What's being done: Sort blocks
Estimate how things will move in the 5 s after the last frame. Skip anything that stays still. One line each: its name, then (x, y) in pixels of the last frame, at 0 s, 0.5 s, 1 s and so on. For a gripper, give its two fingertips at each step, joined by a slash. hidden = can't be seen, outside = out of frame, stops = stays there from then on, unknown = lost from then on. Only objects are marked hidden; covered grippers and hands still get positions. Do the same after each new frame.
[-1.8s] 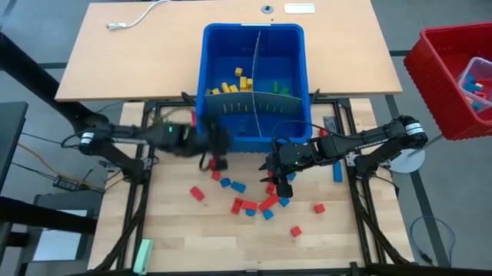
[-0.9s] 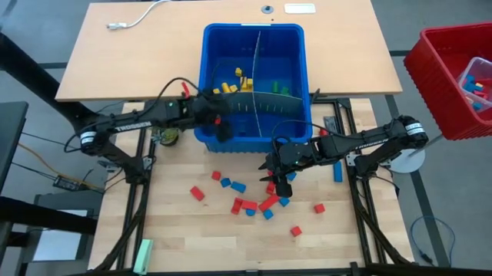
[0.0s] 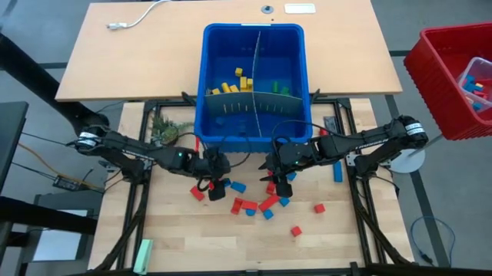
blue cube: (225, 182) hidden hidden hidden hidden hidden hidden hidden (250, 128) stops
robot's left gripper: (228, 171)/(230, 183) (226, 178)/(228, 190) (226, 182)/(228, 189) (234, 167)/(236, 174) (235, 101)/(239, 109) (229, 94)/(235, 104) (241, 123)/(244, 135) (239, 168)/(239, 180) (242, 181)/(240, 192) (244, 185)/(243, 196) (246, 184)/(246, 191)

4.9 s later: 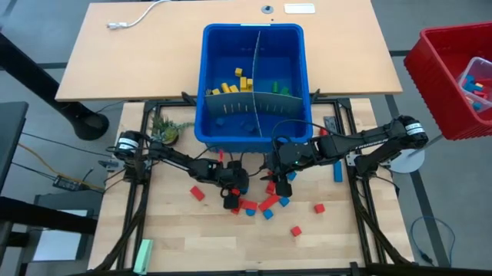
blue rectangular block: (241, 189) hidden hidden hidden (244, 130) stops
blue cube: (291, 176) (291, 176) (291, 176) (291, 176) hidden (291, 176) hidden hidden hidden hidden (272, 160)
robot's left gripper: (245, 186)/(245, 193) (239, 154)/(240, 161) (229, 106)/(233, 113) (227, 103)/(234, 115) (222, 118)/(228, 129) (224, 119)/(230, 130) stops
robot's right gripper: (261, 179)/(260, 170) (262, 179)/(262, 170) (262, 179)/(261, 170) (263, 179)/(262, 170) (279, 184)/(279, 175) (295, 177)/(297, 169) (291, 179)/(296, 169) (288, 182)/(294, 167) (288, 178)/(294, 167) (289, 174)/(292, 168) (272, 169)/(274, 162)

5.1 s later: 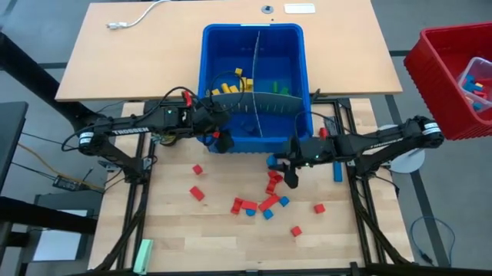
blue cube: (272, 160) (256, 125) (240, 125) (233, 132) stops
blue cube: (284, 201) (284, 201) (284, 201) (284, 201) (284, 201) (284, 201) (283, 199) (281, 193) (275, 175) (258, 134) (246, 119)
robot's left gripper: (226, 117)/(232, 129) (217, 106)/(225, 117) (209, 105)/(217, 116) stops
robot's right gripper: (269, 166)/(270, 158) (251, 128)/(255, 121) (241, 112)/(247, 103) (258, 123)/(263, 108) (289, 177)/(287, 163) (293, 204)/(288, 192) (286, 207)/(281, 196) (285, 204)/(283, 199) (274, 178)/(273, 171) (253, 125)/(256, 119) (246, 111)/(250, 105)

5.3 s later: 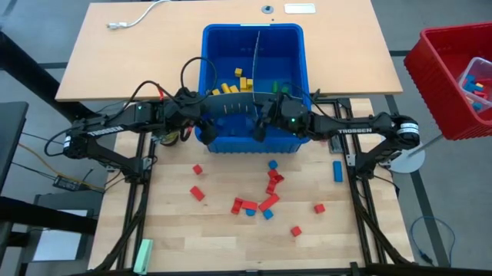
blue cube: (273, 164) (273, 164) (273, 164) (273, 164) (273, 164) hidden hidden hidden hidden hidden (256, 133)
robot's left gripper: (210, 106)/(217, 117) (210, 106)/(217, 117) (210, 106)/(217, 117) (210, 106)/(218, 117) (210, 106)/(218, 117) (210, 106)/(218, 117) (211, 107)/(218, 118) (215, 109)/(222, 121) (215, 110)/(222, 121) (211, 105)/(218, 117) (202, 97)/(210, 109)
robot's right gripper: (245, 113)/(250, 103) (265, 133)/(268, 118) (283, 179)/(282, 165) (275, 176)/(275, 162) (274, 172)/(272, 161) (274, 173)/(272, 162) (287, 184)/(285, 174) (286, 177)/(285, 167) (285, 180)/(284, 174) (279, 175)/(279, 169) (250, 128)/(252, 121)

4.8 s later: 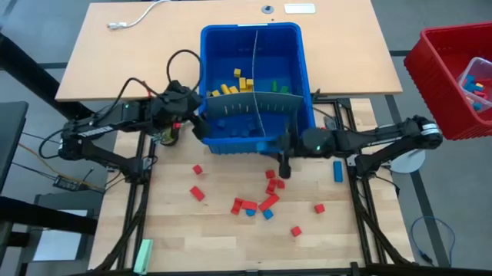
blue cube: (262, 147) (248, 111) (248, 121) (248, 130) stops
robot's right gripper: (260, 150)/(261, 143) (244, 113)/(248, 106) (260, 137)/(262, 123) (309, 183)/(309, 170) (332, 189)/(332, 178) (338, 181)/(338, 180) (337, 177)/(337, 177) (333, 180)/(333, 180) (323, 183)/(323, 183) (327, 181)/(327, 181) (302, 194)/(302, 193)

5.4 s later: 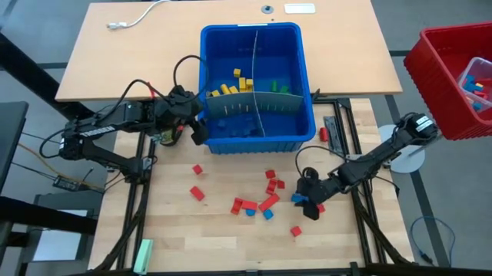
long blue block: (301, 199) (301, 199) (301, 200) (291, 187) (268, 156) (244, 106) (230, 123) stops
robot's left gripper: (205, 105)/(212, 117) (205, 105)/(212, 117) (205, 105)/(212, 117) (205, 105)/(212, 117) (209, 101)/(217, 113) (216, 91)/(224, 102) (218, 84)/(227, 94) (218, 83)/(227, 94) (218, 83)/(227, 93) (226, 105)/(232, 117) (233, 133)/(239, 145)
robot's right gripper: (295, 204)/(296, 193) (298, 205)/(301, 191) (300, 204)/(301, 198) (295, 199)/(296, 194) (264, 156)/(265, 151) (240, 108)/(244, 102) (247, 110)/(254, 98) (274, 163)/(274, 149) (277, 191)/(276, 178) (269, 199)/(269, 188) (268, 193)/(269, 186)

